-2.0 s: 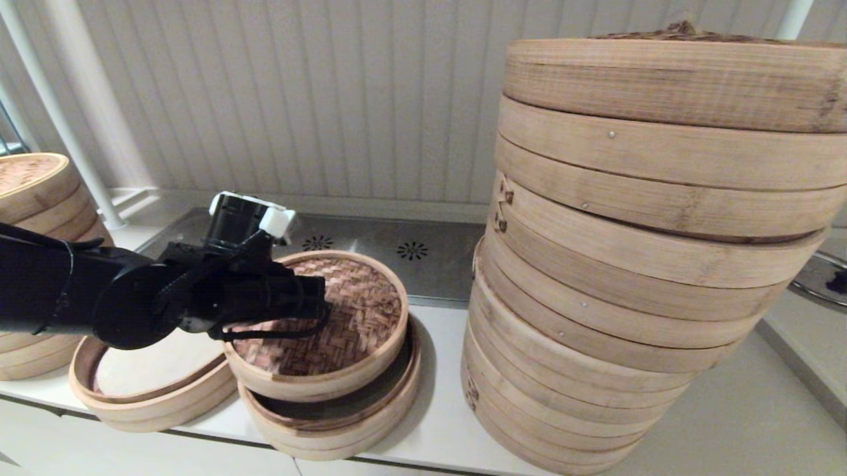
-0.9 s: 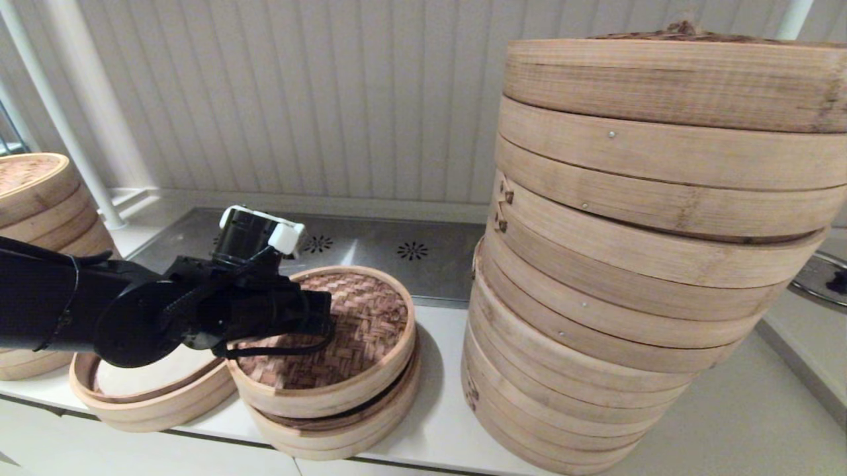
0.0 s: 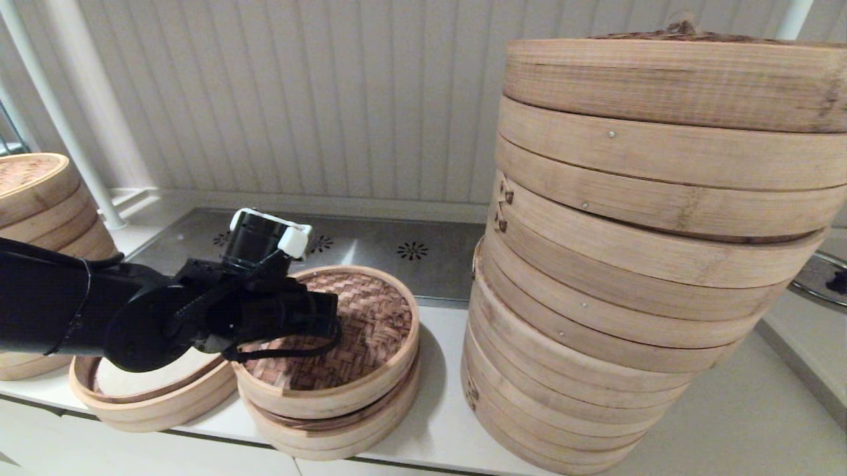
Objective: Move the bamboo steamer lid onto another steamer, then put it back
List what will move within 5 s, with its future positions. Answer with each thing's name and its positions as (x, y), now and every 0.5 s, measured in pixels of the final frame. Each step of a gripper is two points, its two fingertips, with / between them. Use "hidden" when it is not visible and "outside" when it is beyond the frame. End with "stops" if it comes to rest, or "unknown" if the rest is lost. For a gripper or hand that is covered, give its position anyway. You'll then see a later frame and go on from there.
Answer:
robot's left gripper: (322, 306)/(324, 306) (325, 310)/(327, 310) (324, 313)/(326, 313) (324, 309)/(325, 309) (324, 312)/(325, 312) (321, 318)/(323, 318) (323, 318)/(325, 318) (311, 317)/(337, 321) (273, 284)/(327, 287) (169, 257)/(182, 257) (18, 369)/(20, 369)

